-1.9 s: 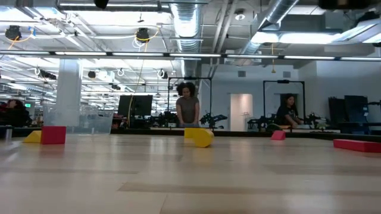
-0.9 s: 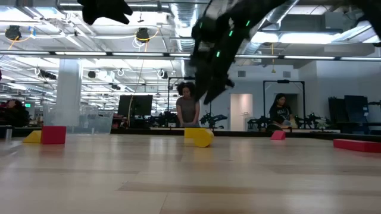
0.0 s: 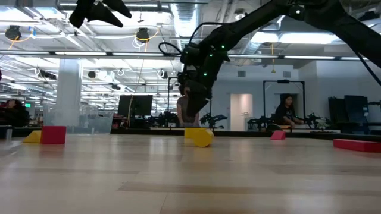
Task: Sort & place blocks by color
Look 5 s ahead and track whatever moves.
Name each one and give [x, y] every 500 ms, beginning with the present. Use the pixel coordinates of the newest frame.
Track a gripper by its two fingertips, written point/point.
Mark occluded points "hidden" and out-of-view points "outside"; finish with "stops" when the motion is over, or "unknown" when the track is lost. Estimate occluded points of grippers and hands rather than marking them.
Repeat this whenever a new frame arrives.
yellow arch block: [195, 133] [195, 133] [195, 133] [169, 108] [139, 79] [116, 66] [105, 75] [94, 47] stops
robot's left gripper: [123, 25]/[130, 17] [122, 25]/[130, 18] [122, 25]/[130, 18] [116, 20]/[123, 11] [106, 16]/[112, 6] [103, 14]/[108, 4] [97, 24]/[103, 15] [86, 38]/[91, 30] [89, 43]/[92, 36] [89, 43]/[90, 41] [88, 45]/[91, 43]
robot's right gripper: [187, 117]/[191, 117] [195, 128]/[199, 128] [199, 134]/[200, 134] [188, 115]/[190, 116] [141, 69]/[144, 73] [113, 72]/[117, 77] [105, 75]/[109, 80] [97, 50]/[100, 56] [94, 48]/[97, 54] [94, 48]/[98, 54] [113, 62]/[121, 73]

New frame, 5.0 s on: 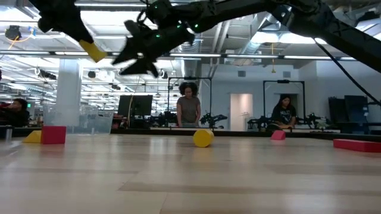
yellow arch block: [92, 48] [80, 84] [72, 107] [66, 121] stops
yellow cylinder block: [203, 137] [203, 137] [203, 137] [203, 137] [203, 137] [203, 137] [203, 137] [202, 137] [197, 136] [192, 134] [136, 62]
robot's left gripper: [88, 45]/[91, 43] [74, 80]/[80, 80] [70, 101]/[76, 102] [64, 116]/[71, 118] [77, 98]/[91, 99] [119, 55]/[126, 48] [130, 49]/[132, 40] [126, 49]/[132, 40] [124, 47]/[132, 37] [119, 50]/[127, 42] [113, 44]/[120, 33]
robot's right gripper: [113, 62]/[121, 73] [158, 40]/[162, 47] [193, 53]/[197, 61] [195, 51]/[201, 61] [185, 68]/[193, 79] [179, 65]/[189, 78] [209, 111]/[195, 104] [219, 136]/[200, 130] [218, 146]/[201, 143] [205, 139]/[200, 142] [127, 58]/[129, 69]

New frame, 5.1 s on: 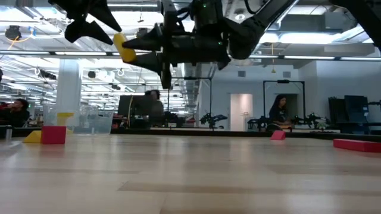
yellow cylinder block: [124, 48] [129, 23] [130, 17] [129, 19] [115, 48] [99, 89] [89, 116] [89, 122] [89, 128] [94, 129] [97, 130]
robot's left gripper: [113, 43]/[120, 32] [124, 23]/[129, 7] [133, 21]/[138, 5] [135, 18]/[137, 11] [118, 51]/[122, 48] [95, 99]/[100, 99] [91, 118]/[96, 118] [87, 121]/[93, 122] [84, 121]/[95, 123] [108, 90]/[117, 87] [133, 40]/[135, 32]
robot's right gripper: [123, 46]/[125, 57] [125, 18]/[126, 28] [125, 9]/[125, 20] [131, 12]/[130, 21] [128, 24]/[129, 42] [144, 41]/[145, 59] [154, 24]/[156, 43] [168, 42]/[174, 58] [181, 68]/[188, 86] [182, 70]/[191, 87] [186, 36]/[195, 46]

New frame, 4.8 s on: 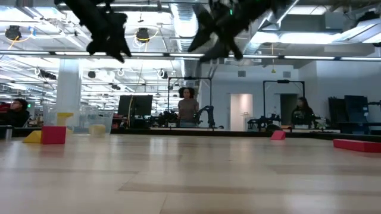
red cube block: [54, 135] [54, 135] [54, 135] [54, 135] [54, 135] [54, 135] [54, 135] [69, 135] [90, 135] [90, 135] [95, 135]
robot's left gripper: [124, 62]/[130, 57] [137, 23]/[136, 13] [139, 17]/[136, 6] [132, 14]/[130, 3] [126, 13]/[124, 2] [101, 18]/[101, 7] [82, 35]/[85, 26] [83, 36]/[87, 27] [80, 38]/[83, 31] stops
robot's right gripper: [187, 52]/[198, 61] [212, 49]/[223, 60] [310, 58]/[325, 60] [276, 67]/[297, 78] [196, 48]/[211, 66] [97, 52]/[111, 68] [26, 70]/[48, 77] [39, 129]/[62, 129] [59, 122]/[80, 123] [29, 118]/[51, 119] [50, 147]/[70, 143]

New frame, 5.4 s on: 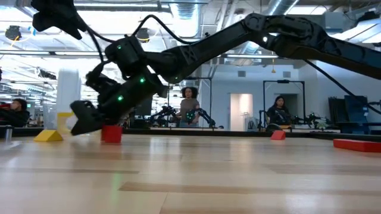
yellow triangular block: [48, 136] [48, 136] [55, 134] [56, 133] [60, 133] [60, 133] [59, 133] [58, 133] [55, 133] [51, 133] [92, 45]
red cube block: [111, 134] [115, 134] [115, 134] [116, 134] [122, 135] stops
robot's left gripper: [81, 39]/[85, 32] [80, 40]/[83, 35] [80, 40]/[84, 34] [81, 40]/[84, 35] [81, 40]/[84, 35] [81, 40]/[85, 34] [81, 40]/[85, 34] [82, 41]/[86, 36] [84, 44]/[88, 40] [84, 45]/[88, 40] [76, 26]/[76, 14]
robot's right gripper: [73, 133]/[90, 129] [37, 105]/[57, 109] [39, 130]/[58, 130] [42, 132]/[60, 133] [55, 95]/[71, 98] [53, 112]/[67, 116] [56, 123]/[70, 126] [58, 127]/[66, 128] [57, 129]/[61, 130] [59, 127]/[59, 128] [100, 44]/[100, 44]

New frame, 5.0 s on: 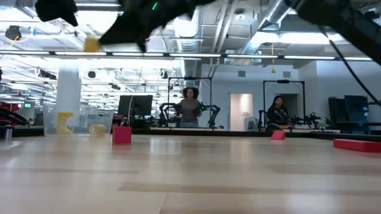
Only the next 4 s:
yellow triangular block: [92, 45] [111, 1] hidden [110, 12] [102, 65] [93, 96] [84, 127] stops
robot's left gripper: [76, 26]/[76, 14] [109, 7]/outside [113, 2]/outside [115, 9]/[115, 6] [107, 73]/[109, 72] [92, 113]/[94, 113] [84, 119]/[89, 120] [102, 91]/[111, 90] [115, 68]/[120, 63]
robot's right gripper: [100, 44]/[100, 44] outside outside [126, 4]/[127, 7] outside/[159, 1] [164, 4]/[169, 10] [169, 29]/[174, 35] [175, 45]/[181, 49] [205, 75]/[213, 78]

